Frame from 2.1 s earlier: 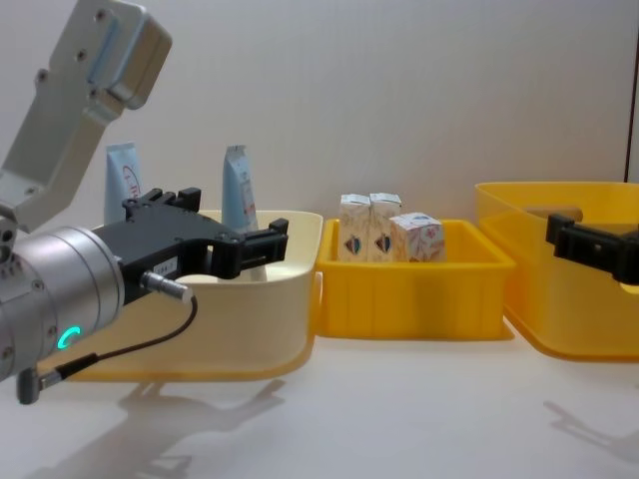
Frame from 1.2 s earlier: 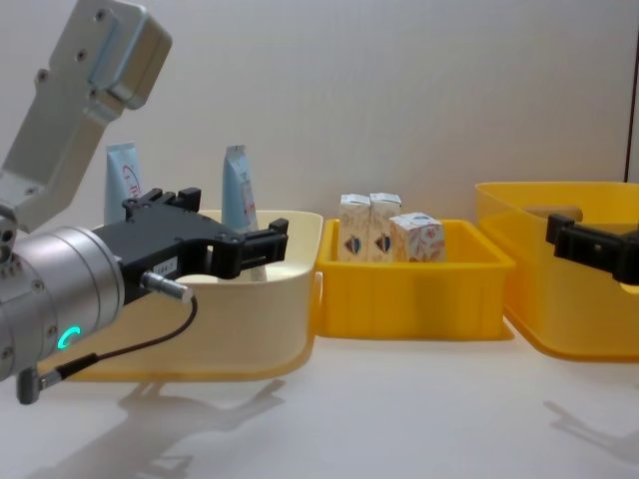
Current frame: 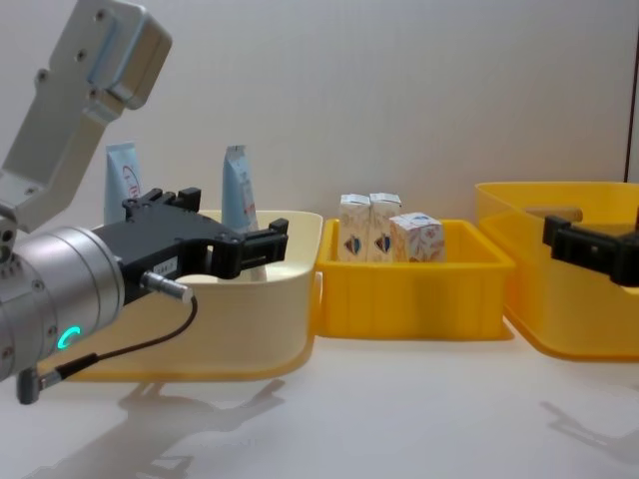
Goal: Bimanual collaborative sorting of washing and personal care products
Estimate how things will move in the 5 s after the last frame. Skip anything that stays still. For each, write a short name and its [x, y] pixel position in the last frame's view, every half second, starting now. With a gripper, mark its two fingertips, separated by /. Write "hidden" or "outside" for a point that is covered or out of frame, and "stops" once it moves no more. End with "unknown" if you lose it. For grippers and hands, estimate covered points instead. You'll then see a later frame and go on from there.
red and white patterned box: [416, 261] [416, 261] [416, 261] [416, 261] [416, 261] [416, 261] [416, 261] [412, 257] [409, 242] [406, 228] [445, 189]
right gripper: [549, 232]/[637, 216] [486, 235]/[578, 215] [436, 195]/[519, 193] [403, 177]/[481, 173] [384, 188]/[460, 182] [370, 208]/[444, 199] [363, 234]/[436, 221] [365, 238]/[430, 225] [371, 217]/[428, 208] [378, 196]/[427, 190] [419, 152]/[467, 148]

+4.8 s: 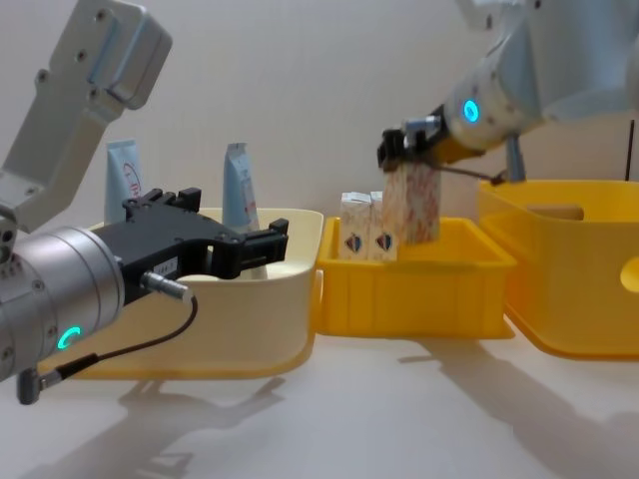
red and white patterned box: [411, 194] [496, 182] [581, 170] [630, 250] [635, 288] stops
left gripper: [192, 199]/[281, 237] [192, 199]/[281, 237] [192, 199]/[281, 237] [192, 199]/[281, 237] [192, 199]/[281, 237] [196, 197]/[284, 235] [201, 208]/[283, 247] [189, 210]/[267, 250] [190, 196]/[265, 235] [197, 186]/[268, 225] [205, 187]/[262, 217]
right gripper: [384, 160]/[432, 156] [471, 140]/[518, 137] [557, 120]/[605, 117] [601, 127]/[637, 125] [610, 140]/[637, 137] [614, 143]/[637, 140] stops

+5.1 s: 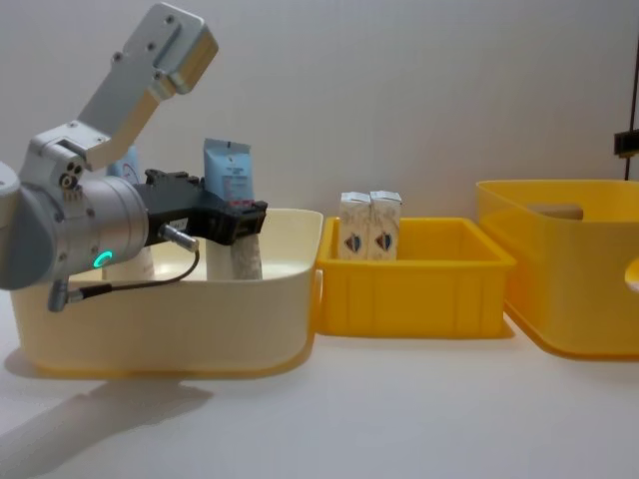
light blue and white tube: [233, 233] [224, 235] [219, 236] [216, 234] [218, 200] [218, 123] [227, 82] [236, 63] [247, 56] [271, 36] [266, 44]
left gripper: [207, 188]/[261, 216] [216, 191]/[251, 209] [217, 191]/[248, 206] [219, 187]/[246, 200] [218, 154]/[247, 166] [216, 75]/[246, 84] [229, 29]/[256, 33] [239, 7]/[266, 10] [250, 3]/[278, 5] [270, 0]/[298, 0] [264, 0]/[292, 0]
right gripper: [617, 145]/[637, 142] [617, 145]/[637, 142] [617, 145]/[637, 142] [617, 145]/[637, 142] [617, 145]/[637, 142] [610, 147]/[637, 144] [575, 159]/[637, 154] [529, 172]/[605, 160] [476, 180]/[546, 161] [427, 163]/[483, 151] [357, 136]/[422, 120]

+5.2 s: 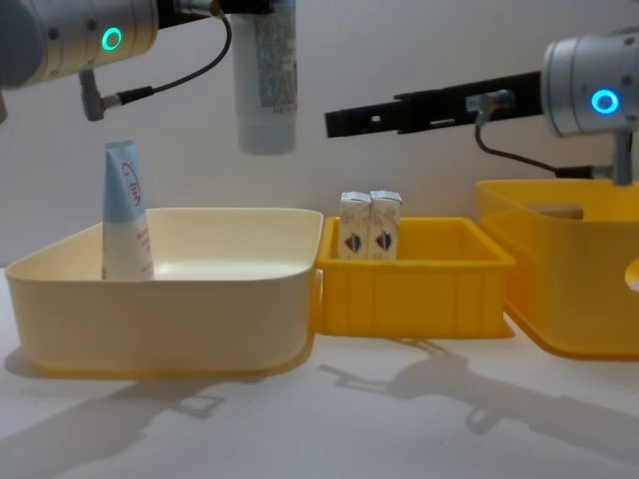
light blue and white tube: [265, 48] [257, 58] [254, 68] [258, 73] [256, 72] [259, 67] [265, 57] [263, 53] stops
left gripper: [262, 0]/[290, 0] [253, 0]/[281, 1] [249, 9]/[277, 10] [252, 13]/[280, 15] [251, 12]/[279, 13] [254, 7]/[282, 7] [259, 0]/[287, 0] stops
right gripper: [329, 125]/[397, 108] [247, 96]/[323, 75] [238, 88]/[308, 66] [253, 91]/[321, 69] [247, 105]/[309, 86] [237, 115]/[295, 98] [221, 116]/[277, 101] [209, 115]/[261, 102] [205, 114]/[245, 105] [206, 114]/[235, 107] [206, 114]/[235, 107]

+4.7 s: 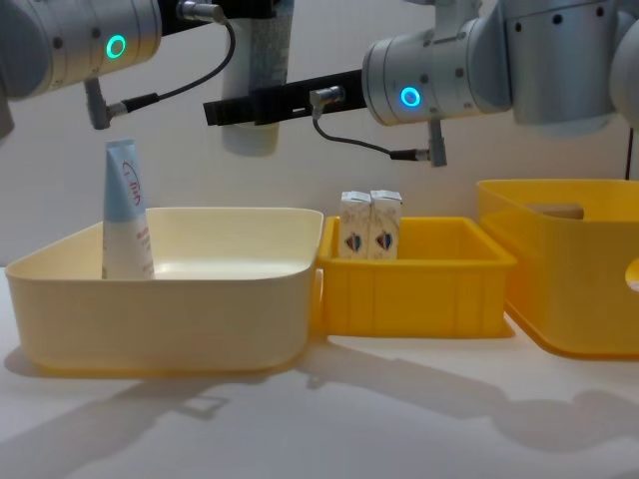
light blue and white tube: [259, 51] [259, 51] [266, 48] [308, 37] [384, 25] [459, 27] [530, 37] [553, 57] [570, 71] [562, 97] [533, 156]
left gripper: [261, 0]/[289, 0] [261, 0]/[289, 0] [241, 0]/[307, 0] [231, 0]/[317, 0] stops
right gripper: [206, 114]/[235, 107] [206, 114]/[235, 107] [215, 111]/[243, 104] [260, 101]/[289, 94] [338, 86]/[369, 82] [419, 85]/[453, 82] [497, 93]/[536, 90] [524, 115]/[565, 109] [543, 129]/[586, 121] [547, 130]/[594, 122] [544, 132]/[605, 122]

